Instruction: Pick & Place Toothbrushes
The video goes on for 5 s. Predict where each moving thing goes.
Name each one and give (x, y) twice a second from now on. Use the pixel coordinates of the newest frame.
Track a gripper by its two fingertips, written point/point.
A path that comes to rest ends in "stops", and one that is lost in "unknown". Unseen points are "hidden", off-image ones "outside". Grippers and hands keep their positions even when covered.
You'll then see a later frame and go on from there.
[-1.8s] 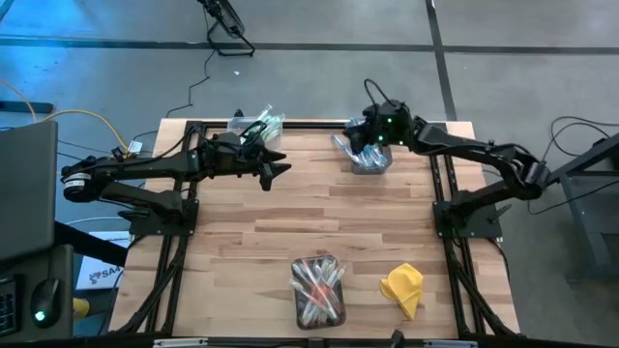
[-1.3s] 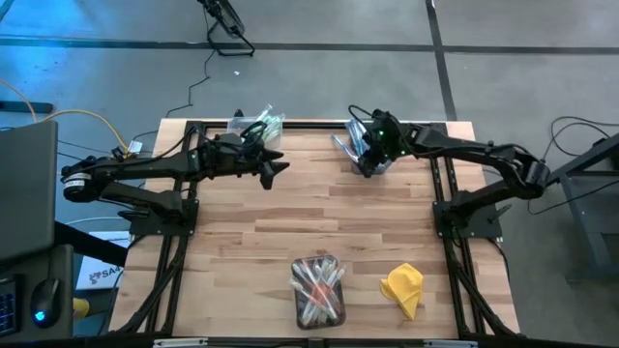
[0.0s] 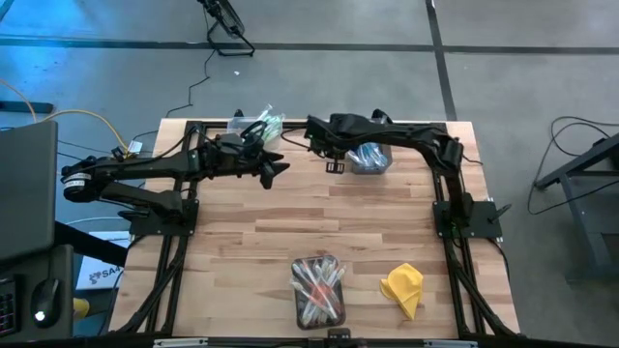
robot's left gripper: (284, 157)/(289, 165) (287, 169)/(291, 176) stops
robot's right gripper: (336, 149)/(336, 144) (335, 156)/(336, 143) (339, 152)/(341, 140) (340, 154)/(343, 142) (341, 152)/(344, 140) (339, 154)/(341, 141) (348, 167)/(351, 154) (347, 162)/(350, 150) (350, 161)/(354, 149) (352, 159)/(355, 151) (352, 154)/(352, 153)

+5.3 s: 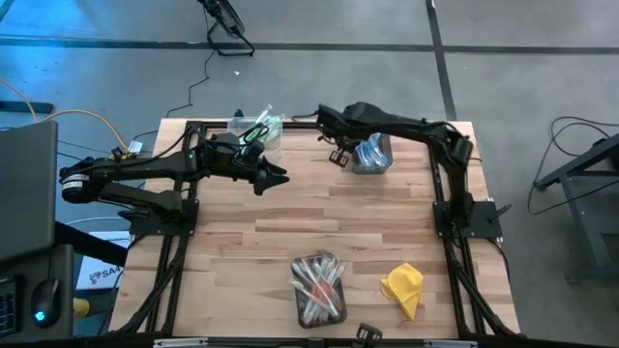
robot's left gripper: (287, 173)/(289, 179) (287, 173)/(289, 179) (287, 171)/(289, 178) (286, 168)/(290, 175) (286, 168)/(290, 175) (286, 168)/(290, 175) (286, 168)/(290, 175) (286, 167)/(290, 174) (286, 167)/(290, 174) (286, 164)/(289, 168) (293, 167)/(293, 167)
robot's right gripper: (349, 144)/(350, 143) (355, 132)/(356, 132) (365, 151)/(365, 151) (373, 155)/(373, 154) (375, 157)/(377, 156) (372, 158)/(379, 153) (374, 150)/(379, 147) (366, 144)/(368, 142) (358, 155)/(358, 154) (354, 168)/(354, 168) (348, 173)/(348, 173)

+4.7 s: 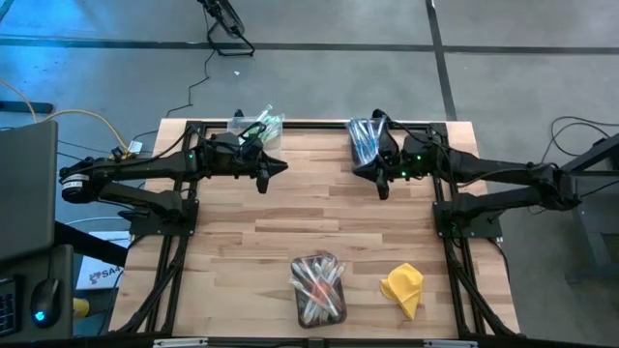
robot's left gripper: (287, 165)/(288, 167) (294, 178)/(294, 178) (291, 190)/(291, 190) (289, 193)/(290, 193) (283, 194)/(283, 194) (263, 189)/(263, 189) (246, 184)/(246, 184) (243, 189)/(243, 189) (226, 185)/(226, 185) stops
robot's right gripper: (353, 172)/(353, 172) (348, 180)/(348, 180) (347, 172)/(347, 172) (348, 182)/(348, 182) (352, 186)/(352, 186) (384, 174)/(384, 174) (402, 174)/(402, 174) (416, 174)/(416, 174) (433, 174)/(433, 174) (449, 175)/(449, 175) (447, 172)/(447, 172)

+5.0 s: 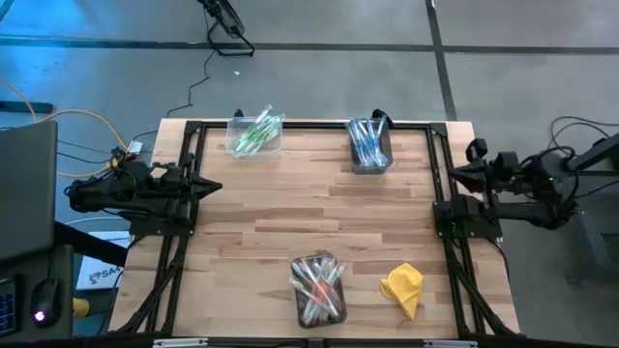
robot's left gripper: (223, 185)/(223, 185) (224, 186)/(224, 186) (224, 186)/(224, 186) (224, 187)/(224, 187) (225, 188)/(225, 188) (236, 199)/(236, 200) (236, 202)/(236, 202) (236, 209)/(236, 209) (243, 211)/(243, 211) stops
robot's right gripper: (447, 172)/(447, 172) (412, 182)/(412, 182) (394, 193)/(394, 193) (388, 197)/(388, 197) stops

